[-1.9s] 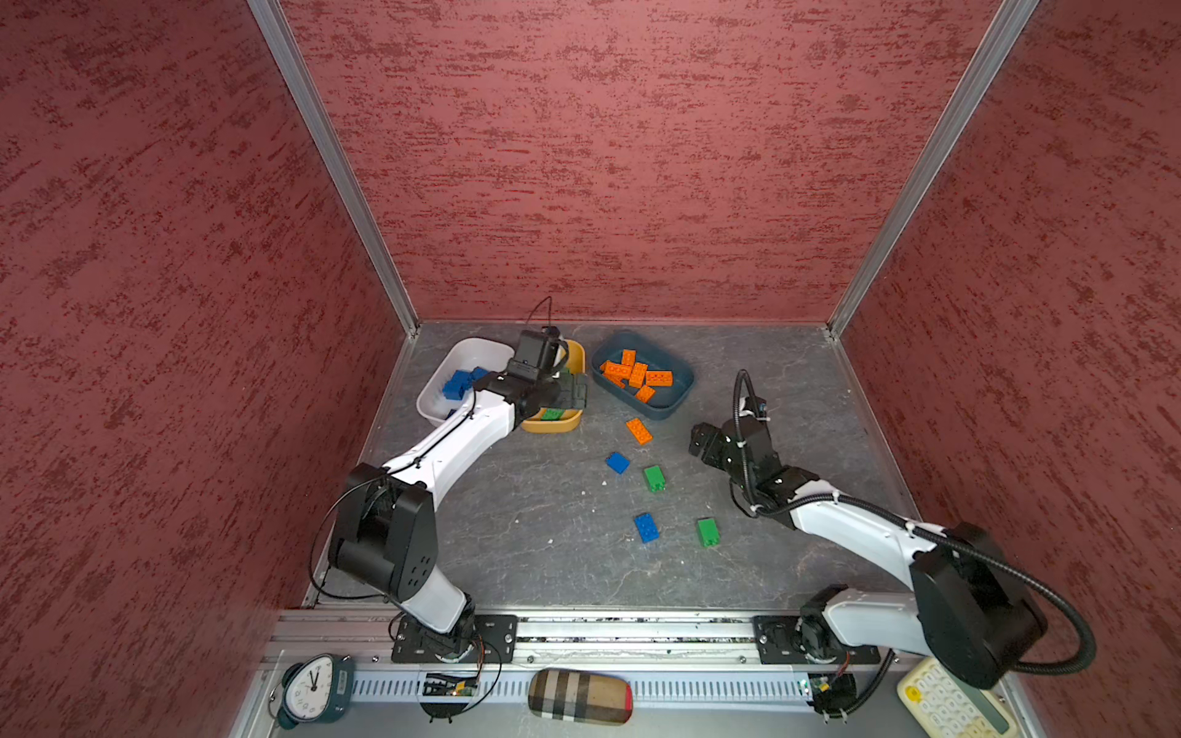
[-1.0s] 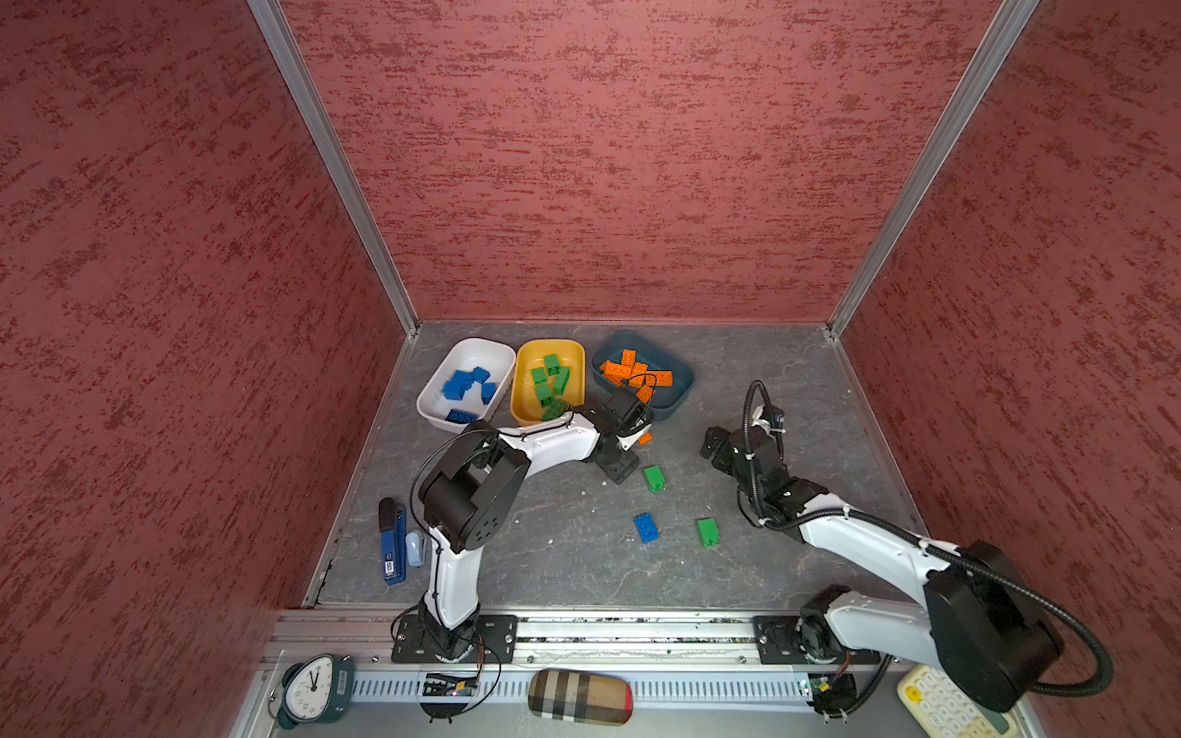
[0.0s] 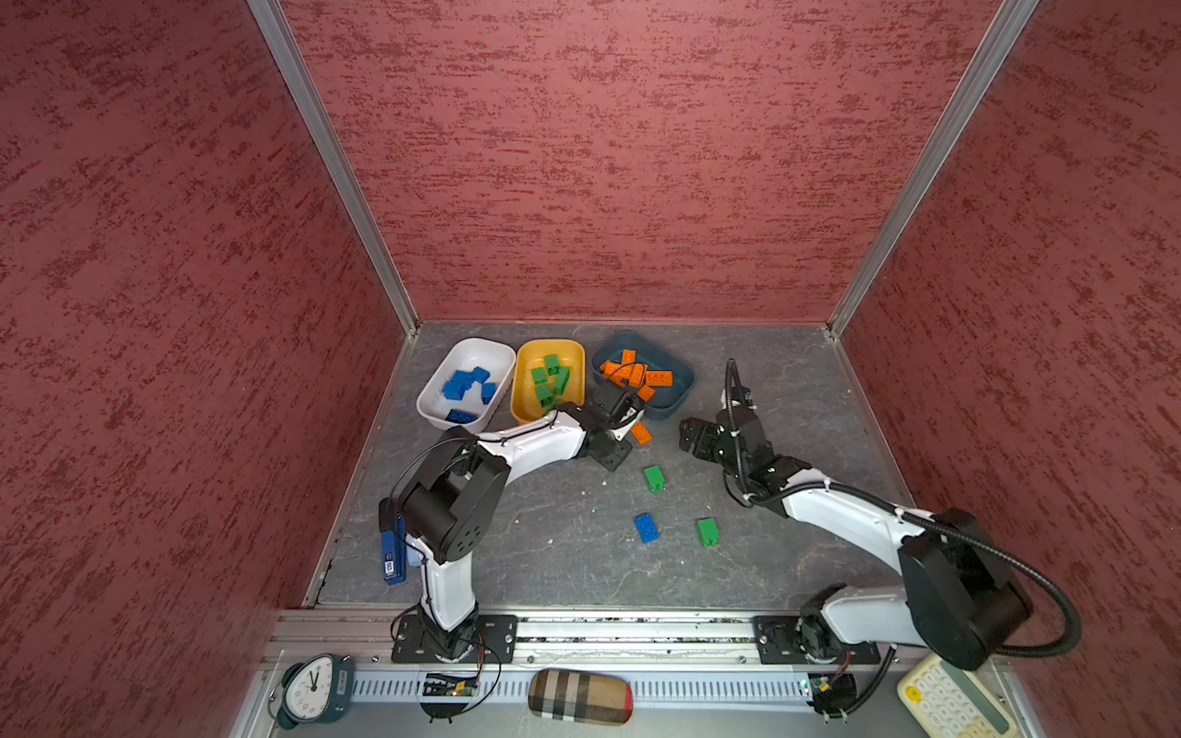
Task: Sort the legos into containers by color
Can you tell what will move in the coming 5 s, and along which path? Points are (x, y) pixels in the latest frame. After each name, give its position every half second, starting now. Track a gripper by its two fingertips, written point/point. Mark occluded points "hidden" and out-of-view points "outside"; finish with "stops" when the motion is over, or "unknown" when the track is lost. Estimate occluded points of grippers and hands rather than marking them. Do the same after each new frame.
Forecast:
green lego brick: (653, 478) (653, 478) (653, 478) hidden hidden hidden hidden hidden hidden hidden (565, 410)
robot's left gripper: (607, 444)/(620, 455) (498, 391)/(517, 388) (457, 394)/(473, 386) (455, 409)/(481, 393) (457, 389)/(495, 367) (491, 390)/(528, 371) (490, 384)/(527, 365) (494, 383)/(530, 363) (473, 400)/(511, 376) (485, 401)/(523, 380) (503, 391)/(543, 373)
robot's right gripper: (680, 425)/(719, 435) (660, 430)/(699, 435) (663, 430)/(702, 437) (658, 434)/(697, 439) (639, 476)/(671, 471) (640, 478)/(659, 474) (643, 477)/(656, 474) (582, 409)/(595, 405) (548, 399)/(563, 394) (573, 415)/(603, 401) (626, 440)/(659, 434)

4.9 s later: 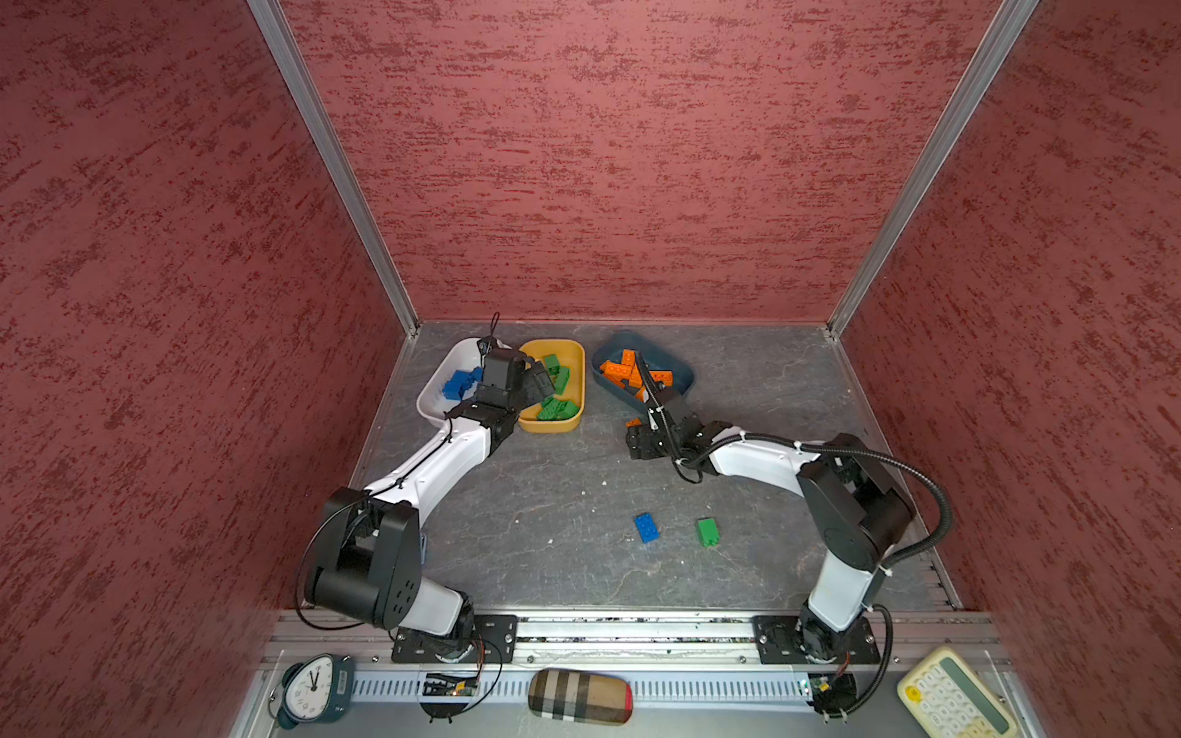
orange lego brick: (638, 430) hidden hidden hidden hidden hidden (657, 399) (657, 399) (657, 399) hidden hidden
robot's left gripper: (503, 390)/(543, 372) (501, 392)/(542, 375) (505, 390)/(548, 379) (500, 390)/(544, 377) (514, 397)/(557, 385) (516, 397)/(558, 386) (538, 398)/(580, 392) (584, 414)/(627, 423) (593, 423)/(635, 434) (567, 424)/(611, 428) (498, 445)/(542, 429)
robot's right gripper: (627, 440)/(659, 434) (622, 437)/(651, 431) (630, 438)/(645, 434) (631, 445)/(642, 440) (651, 372)/(663, 370) (651, 384)/(670, 377) (665, 389)/(695, 384) (705, 464)/(741, 475) (692, 532)/(723, 538) (682, 502)/(696, 501) (576, 402)/(587, 399)

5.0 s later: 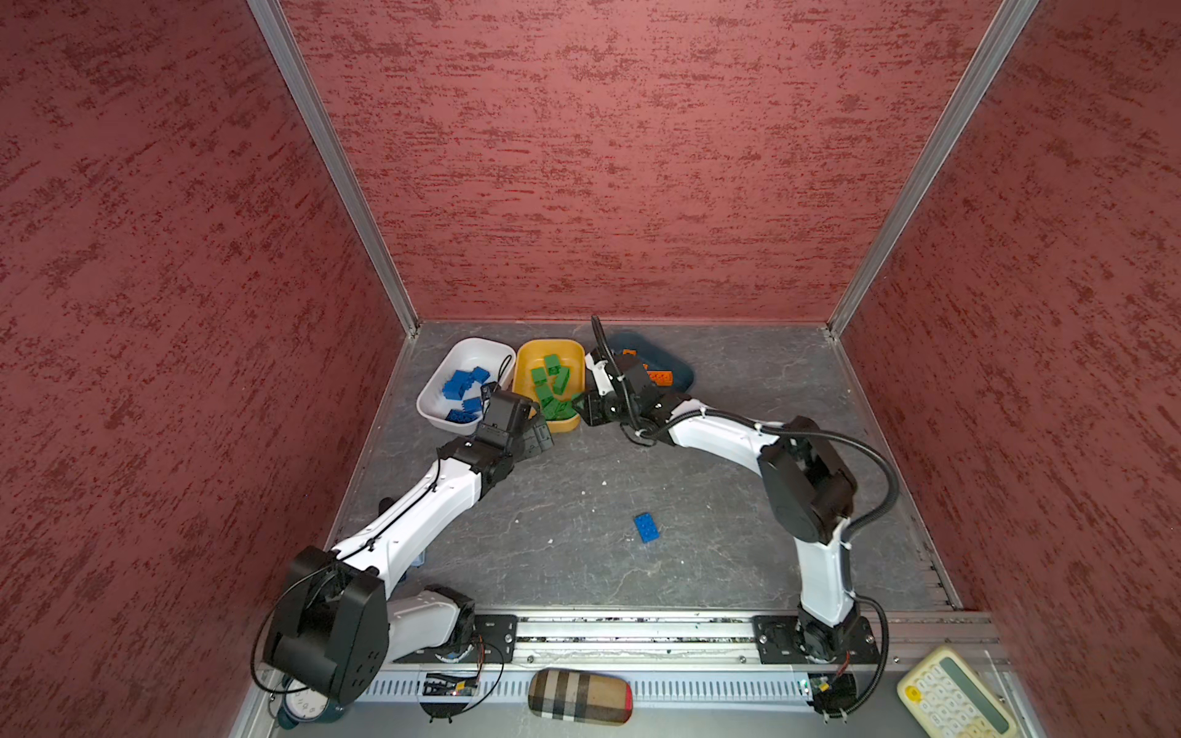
robot's left gripper: (498, 445)/(542, 429) (536, 454)/(582, 456) (602, 474)/(638, 504) (639, 495)/(665, 535) (641, 508)/(655, 535) (627, 494)/(639, 513) (544, 399)/(564, 403) (466, 370)/(486, 365) (481, 353)/(499, 354) (478, 351)/(513, 359) (485, 344)/(531, 349)
robot's right gripper: (576, 402)/(587, 399) (573, 382)/(599, 377) (664, 417)/(703, 422) (720, 430)/(758, 450) (725, 429)/(764, 450) (706, 417)/(747, 433) (672, 395)/(712, 403) (675, 387)/(716, 397) (679, 391)/(721, 401) (684, 390)/(725, 401) (701, 378)/(745, 389)

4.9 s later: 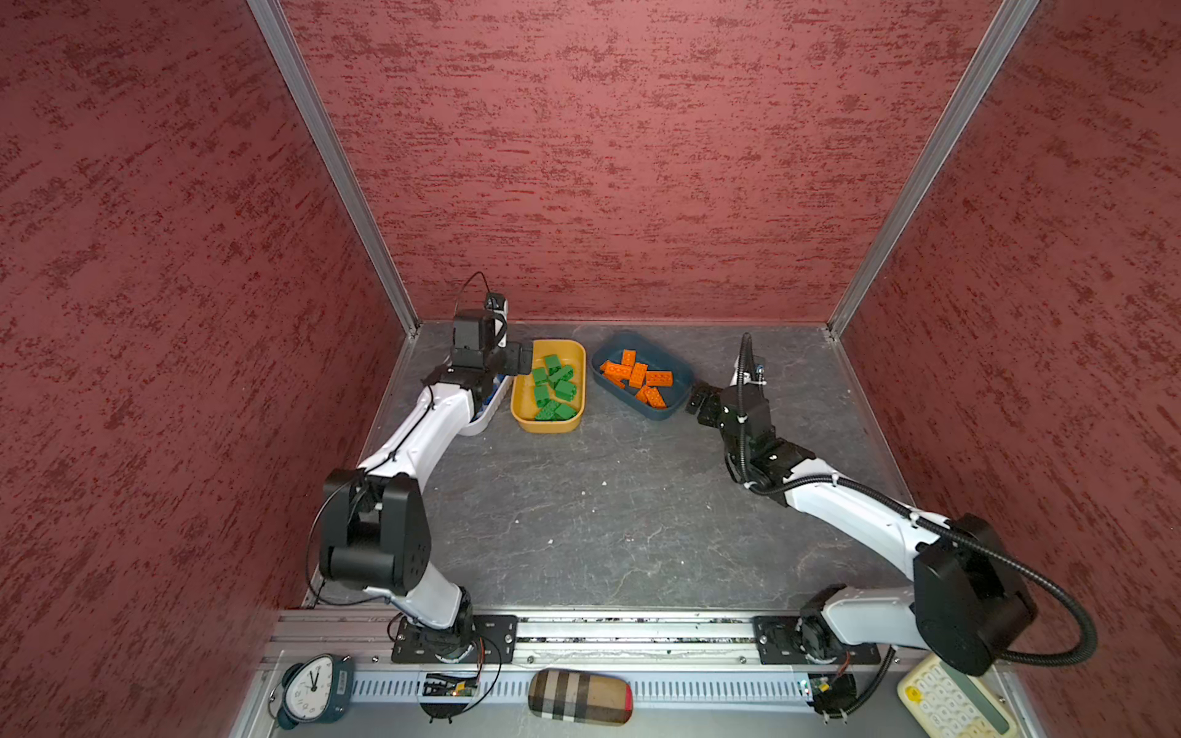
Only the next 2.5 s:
robot's left gripper: (481, 340)/(526, 345) (437, 409)/(485, 400) (452, 418)/(495, 410) stops
robot's right gripper: (697, 381)/(740, 391) (753, 389)/(799, 403) (782, 396)/(829, 410) (773, 413)/(818, 421) (768, 409)/(811, 413) (767, 409)/(810, 413)

